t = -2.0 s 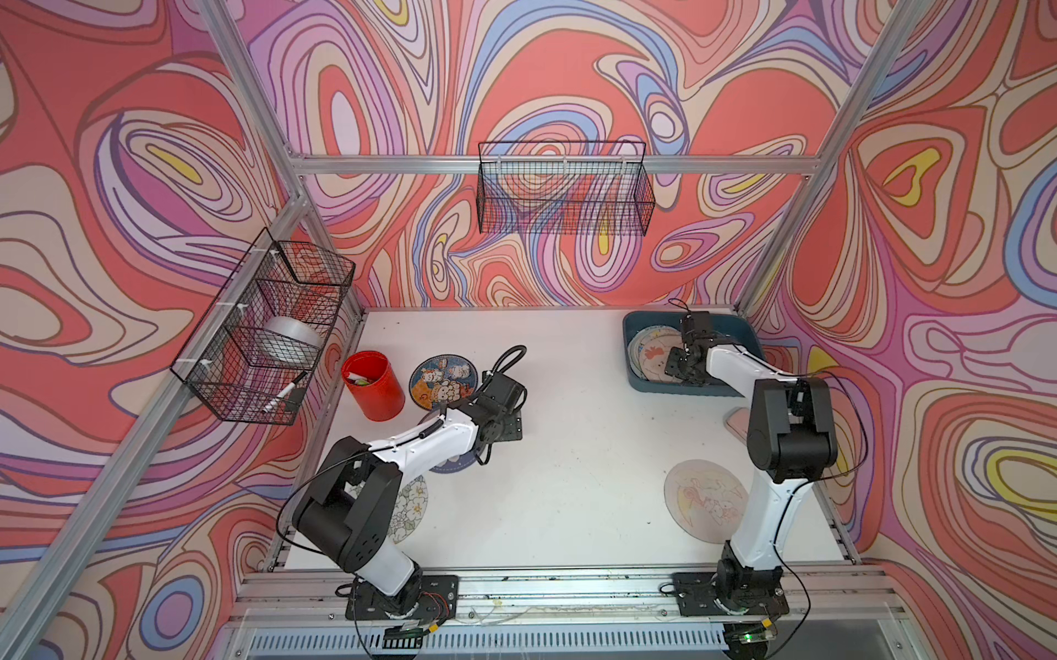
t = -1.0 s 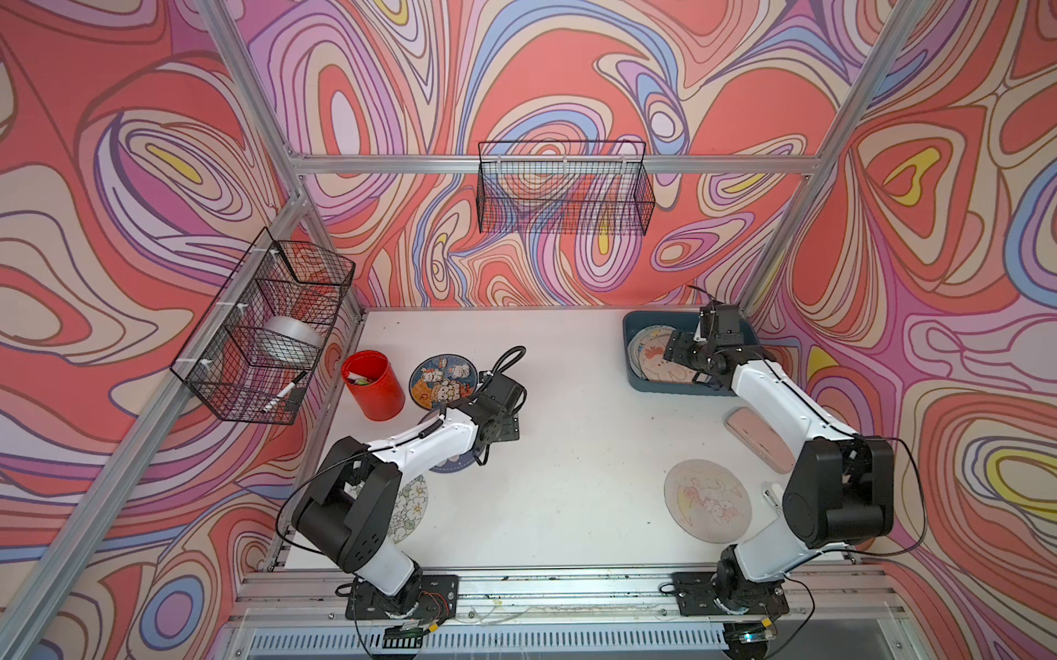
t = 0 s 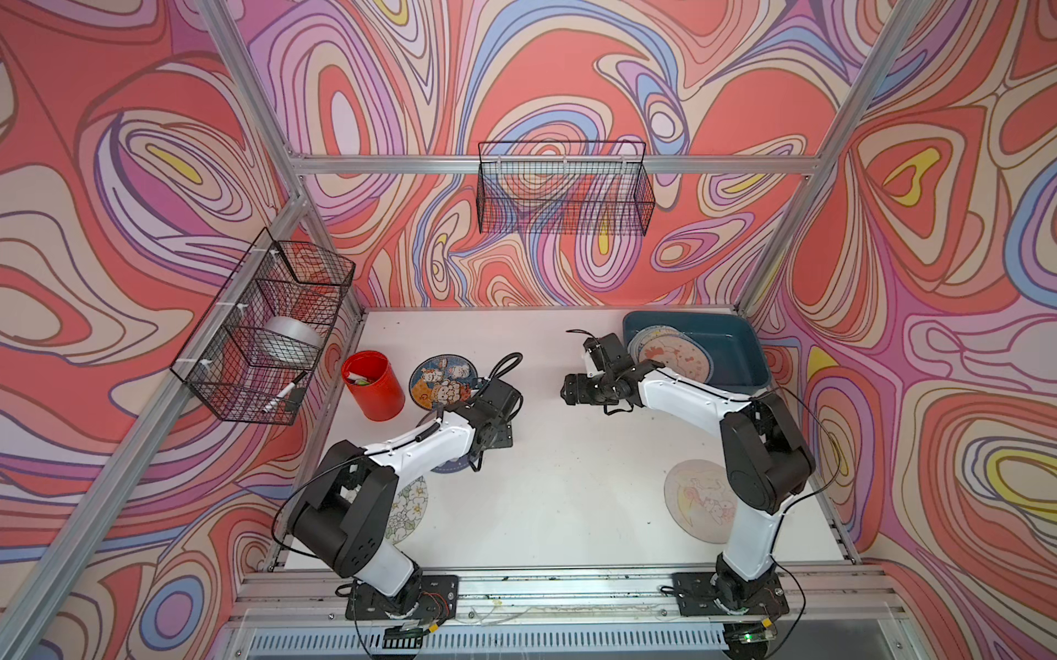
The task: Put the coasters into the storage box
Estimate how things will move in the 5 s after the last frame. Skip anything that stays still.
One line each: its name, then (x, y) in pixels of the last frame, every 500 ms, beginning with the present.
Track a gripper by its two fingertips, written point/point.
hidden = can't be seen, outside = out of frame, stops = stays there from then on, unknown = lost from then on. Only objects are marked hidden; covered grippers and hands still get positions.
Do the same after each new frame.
purple coaster: (449, 442) (449, 442) (449, 442) (449, 442) (476, 442) (513, 432) (523, 432) (530, 431) (546, 418) (605, 363) (651, 328)
robot's left gripper: (466, 435)/(499, 432) (458, 444)/(490, 441) (463, 442)/(487, 439) (476, 439)/(477, 439) (504, 436)/(505, 436) (537, 431)/(538, 431) (546, 431)/(547, 431) (550, 429)/(550, 429) (531, 424)/(558, 426) (520, 420)/(551, 421) (517, 419)/(549, 421)
robot's right gripper: (563, 393)/(591, 394) (561, 395)/(589, 395) (560, 395)/(588, 395) (559, 394)/(587, 395) (554, 392)/(581, 393) (547, 398)/(573, 398) (542, 400)/(566, 401) (546, 408)/(547, 408) (551, 397)/(552, 397) (597, 341)/(598, 341) (657, 312)/(658, 312)

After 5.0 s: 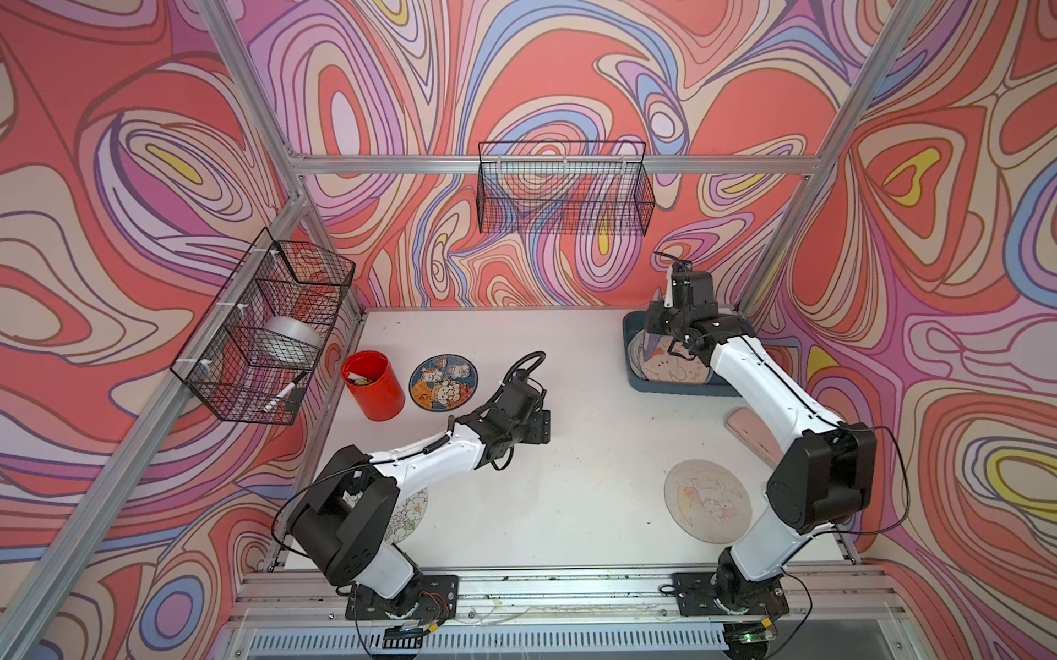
purple coaster: (651, 328) (655, 346) (660, 352) stops
robot's left gripper: (517, 419)/(549, 421) (513, 421)/(545, 424) (514, 418)/(546, 421) (509, 419)/(541, 421) (507, 420)/(539, 422) (478, 414)/(512, 410) (454, 387)/(485, 381) (454, 383)/(483, 378) (455, 388)/(479, 382) (457, 387)/(468, 383) (456, 387)/(477, 381)
robot's right gripper: (657, 312)/(658, 312) (661, 328)/(662, 329) (679, 349)/(680, 350) (674, 353)/(701, 361) (668, 338)/(696, 347) (587, 364)/(611, 368) (560, 379)/(583, 382) (559, 380)/(582, 383) stops

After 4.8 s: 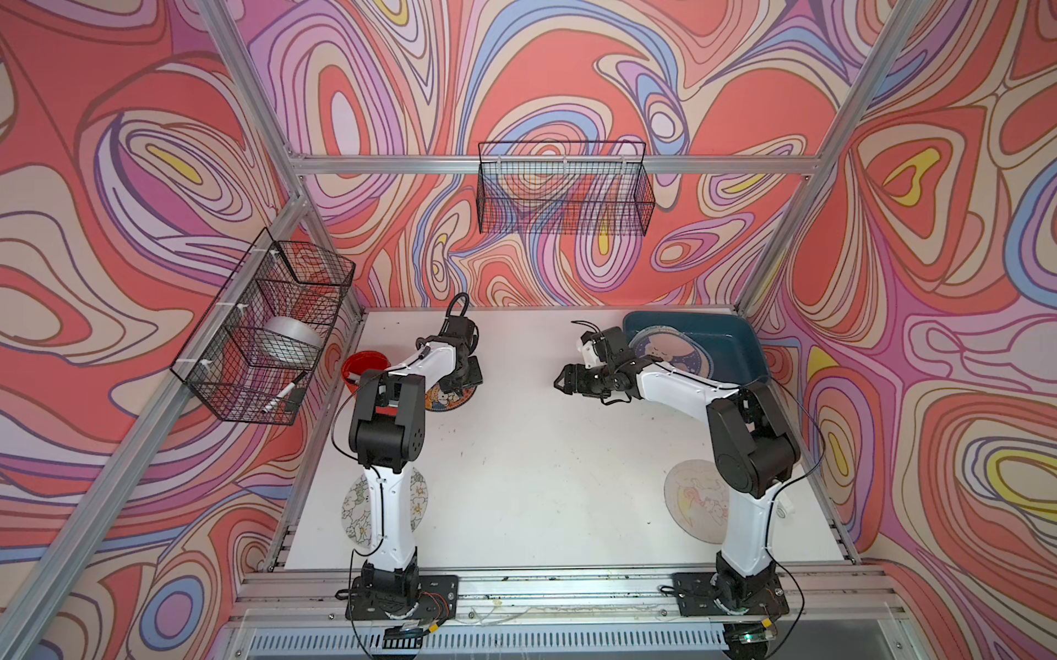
blue and orange patterned coaster: (443, 381) (443, 381) (443, 381) (448, 384) (489, 394) (527, 401) (540, 401) (558, 377) (620, 334) (658, 325) (665, 342)
robot's left gripper: (456, 387)/(475, 382) (457, 391)/(480, 386) (461, 392)/(476, 389) (468, 391)/(469, 391) (512, 404)/(513, 404) (548, 409)/(549, 409) (555, 407)/(556, 407) (536, 400)/(563, 398) (518, 404)/(547, 401) (498, 410)/(528, 406) (494, 408)/(525, 404)
robot's right gripper: (555, 384)/(577, 388) (554, 384)/(576, 387) (554, 384)/(576, 387) (554, 384)/(576, 387) (551, 380)/(574, 384) (544, 378)/(565, 382) (549, 383)/(549, 384) (557, 372)/(558, 372) (620, 318)/(621, 318) (657, 307)/(658, 307) (673, 326)/(674, 326)

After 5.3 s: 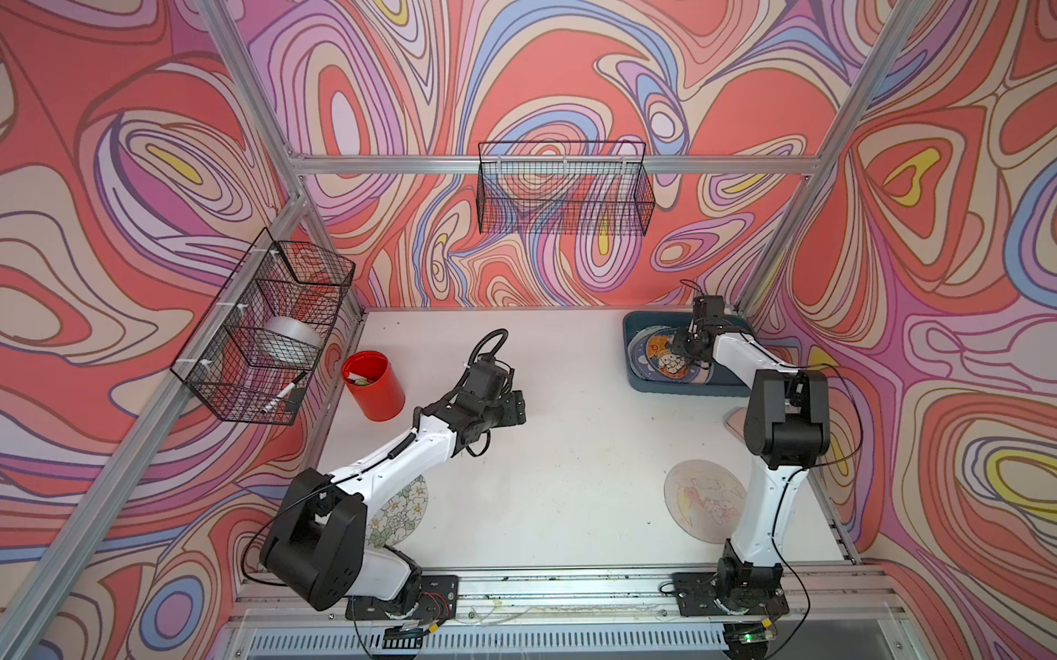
cream floral coaster: (386, 507) (386, 507) (386, 507) (386, 507) (386, 507) (386, 507) (386, 507) (386, 507) (388, 507) (409, 494) (467, 446)
robot's left gripper: (492, 407)/(523, 403) (466, 419)/(497, 410) (441, 434)/(473, 421) (418, 464)/(449, 448) (406, 497)/(434, 476) (413, 494)/(432, 479) (412, 495)/(430, 481) (413, 498)/(427, 487) (418, 494)/(419, 493) (430, 477)/(430, 476) (485, 431)/(486, 431)
robot's right gripper: (684, 347)/(686, 348) (682, 351)/(710, 359) (681, 333)/(712, 343) (633, 350)/(662, 357) (617, 356)/(644, 364) (615, 356)/(642, 364) (615, 356)/(641, 364) (614, 357)/(641, 364) (614, 357)/(641, 365) (610, 360)/(637, 367) (579, 366)/(604, 370)

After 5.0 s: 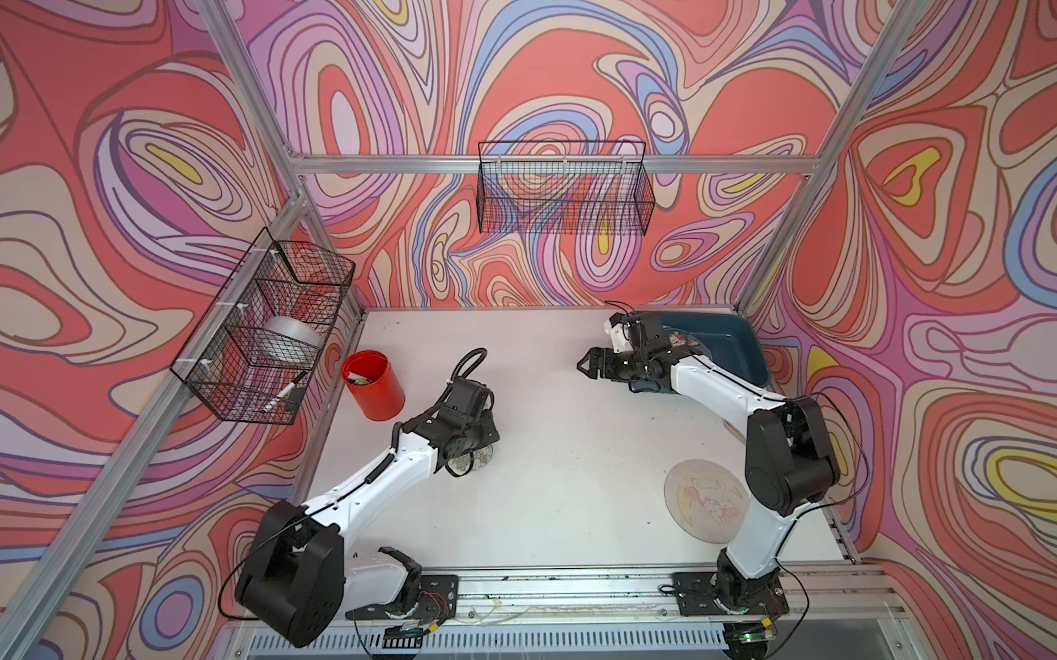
cream floral coaster: (467, 446) (517, 417) (532, 413) (535, 411) (550, 396) (607, 353) (652, 319) (657, 327) (662, 346) (670, 351) (671, 351)
robot's left gripper: (485, 431)/(486, 431) (534, 414)/(535, 414) (550, 410)/(551, 410) (551, 408)/(552, 408) (532, 409)/(562, 408) (520, 411)/(557, 411) (525, 411)/(563, 412) stops
robot's right gripper: (579, 366)/(604, 370) (547, 375)/(571, 377) (533, 384)/(554, 385) (541, 384)/(542, 384) (551, 376)/(552, 376) (609, 335)/(611, 335) (656, 301)/(657, 301) (657, 309)/(658, 310) (688, 336)/(690, 336) (680, 344)/(707, 354) (692, 347)/(724, 361)

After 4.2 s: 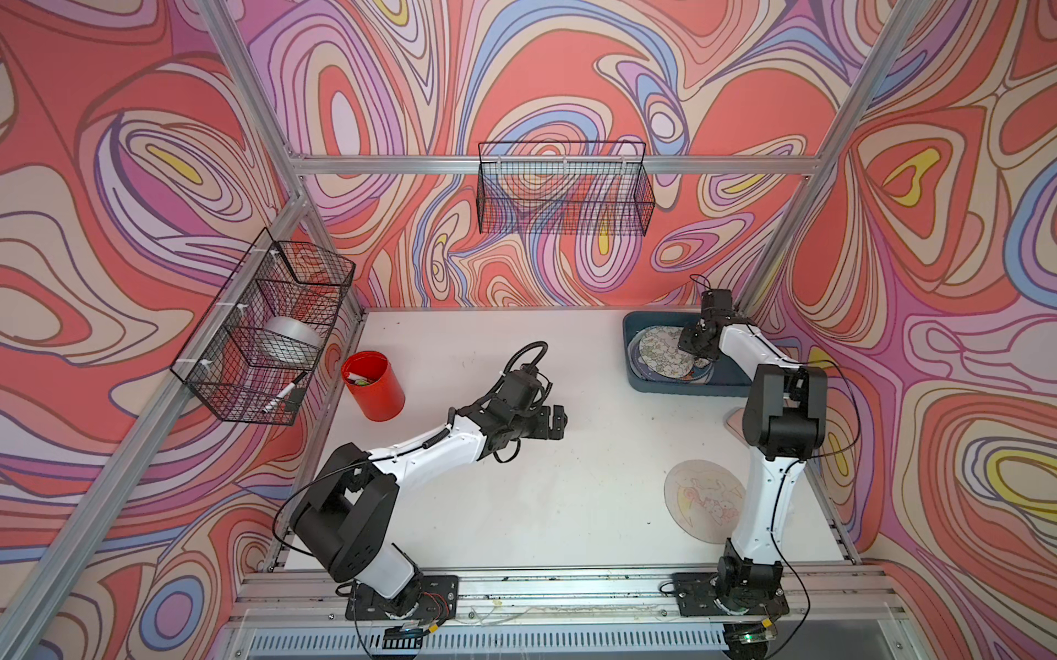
pale pink coaster: (707, 500) (707, 500) (707, 500) (707, 500) (707, 500) (707, 500) (707, 500) (707, 500) (680, 460) (661, 402) (684, 362)
robot's right gripper: (690, 346)/(693, 347) (683, 354)/(713, 366) (690, 350)/(723, 366) (656, 402)/(689, 416) (655, 453)/(689, 470) (663, 473)/(693, 489) (666, 476)/(692, 489) (679, 483)/(680, 484) (664, 448)/(666, 448) (662, 386)/(664, 387) (679, 340)/(680, 340)

